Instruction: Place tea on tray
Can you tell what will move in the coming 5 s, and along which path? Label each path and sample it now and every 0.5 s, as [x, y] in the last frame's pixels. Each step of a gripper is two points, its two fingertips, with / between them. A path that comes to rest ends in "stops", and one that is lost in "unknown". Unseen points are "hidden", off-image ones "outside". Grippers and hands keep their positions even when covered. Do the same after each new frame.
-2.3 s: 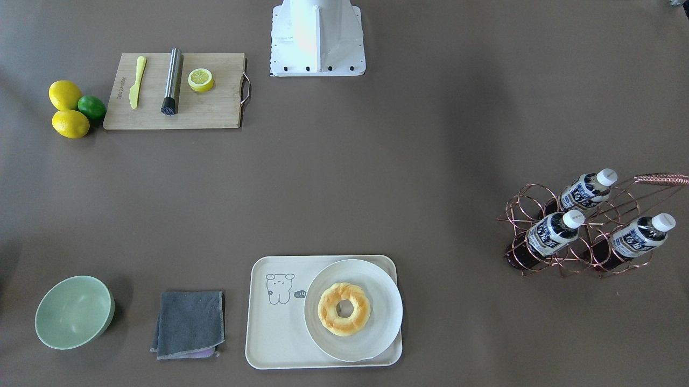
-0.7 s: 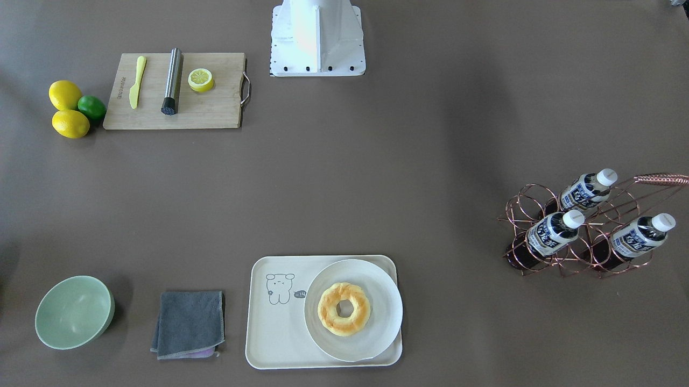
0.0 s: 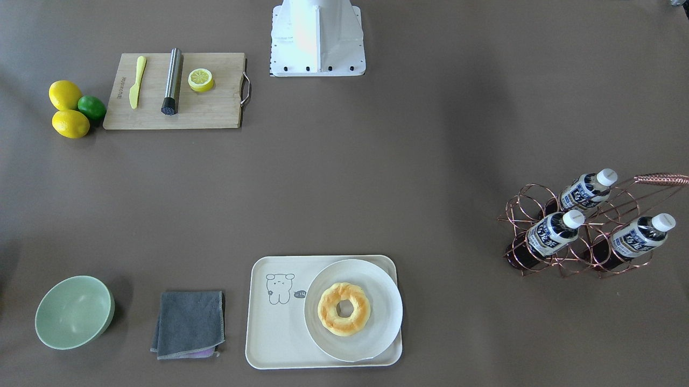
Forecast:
tea bottle with white cap: [576, 197] [576, 197] [576, 197] [576, 197] [576, 197] [576, 197] [576, 197] [576, 197] [579, 197] [583, 197] [594, 193]
robot's left gripper: outside outside outside/[676, 124] [688, 130]/[645, 122] [669, 147]/[624, 138] [652, 163]/[606, 154] [633, 180]/[589, 172] [624, 183]/[589, 177] [622, 183]/[591, 178] [612, 184]/[596, 181] [630, 180]/[613, 177]

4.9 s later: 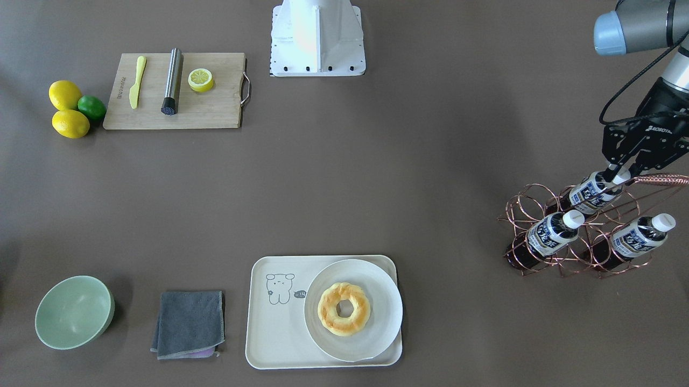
tea bottle with white cap: [586, 197] [616, 181] [591, 140] [559, 99] [473, 94] [400, 102] [355, 125] [333, 141] [326, 146] stops
robot's left gripper: [624, 182]/[608, 179] [666, 161]/[648, 157] outside/[679, 107] [626, 68]/[609, 61] [522, 63]/[506, 57] [428, 77]/[411, 73] [373, 107]/[356, 105] [340, 127]/[324, 124] [339, 128]/[323, 126] stops

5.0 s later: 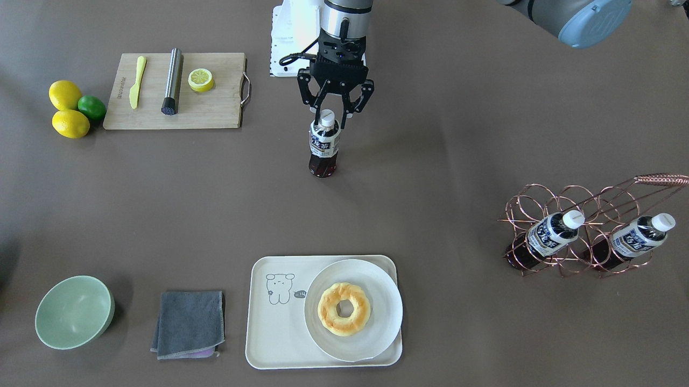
tea bottle with white cap: [324, 145] [322, 145] [321, 144] [321, 144] [321, 144] [321, 144] [321, 144] [321, 144] [322, 145] [323, 146] [307, 193]
robot's left gripper: [341, 127]/[318, 123] [366, 122]/[322, 115] [424, 127]/[378, 119] [479, 130]/[433, 123] [514, 135]/[470, 128] [546, 128]/[505, 118] [554, 125]/[514, 114] [554, 126]/[515, 115] [555, 126]/[516, 115] [557, 126]/[517, 116] [564, 124]/[525, 114]
robot's right gripper: outside outside [98, 131]/[52, 145] [244, 94]/[203, 104] [312, 72]/[269, 78] [332, 95]/[289, 100] [342, 117]/[302, 122] [337, 122]/[307, 126] [335, 123]/[313, 126] [333, 125]/[317, 127] [307, 170]/[288, 171]

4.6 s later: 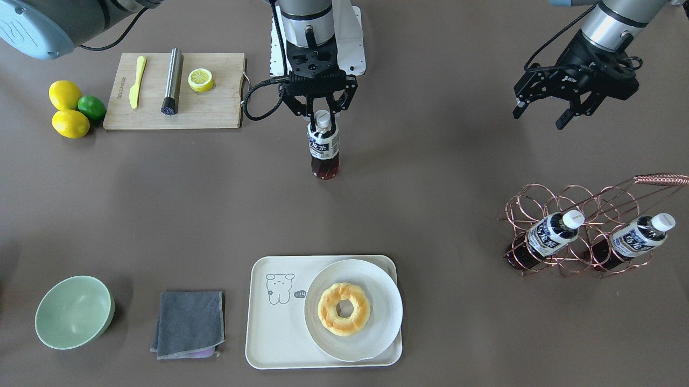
tea bottle with white cap: [323, 146] [303, 204] [282, 262] [269, 302] [272, 298] stops
robot's left gripper: [556, 126]/[517, 116] [569, 122]/[530, 113] [578, 118]/[538, 108] [575, 115]/[536, 103] [575, 114]/[535, 102] [576, 115]/[536, 104] [577, 116]/[537, 105] [605, 113]/[565, 104] [680, 110]/[635, 102] outside/[666, 93] outside/[681, 93]
robot's right gripper: [332, 127]/[316, 129] [300, 191]/[280, 193] [269, 286]/[248, 287] [270, 299]/[249, 300] [273, 296]/[253, 297] [280, 291]/[256, 293] [293, 279]/[237, 286] [198, 223]/[140, 234] [92, 181]/[35, 194] outside outside

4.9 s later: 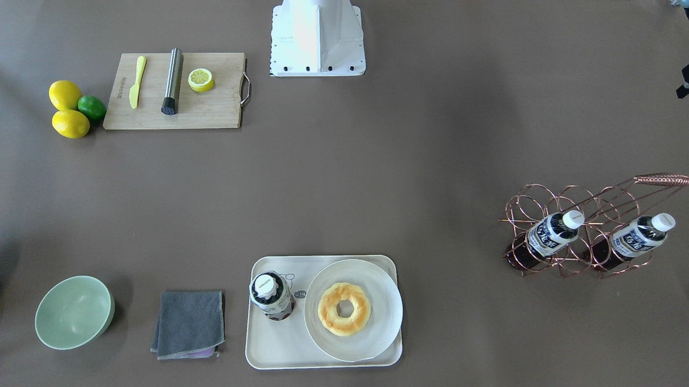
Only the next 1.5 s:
robot's left gripper: outside/[679, 94] outside outside outside

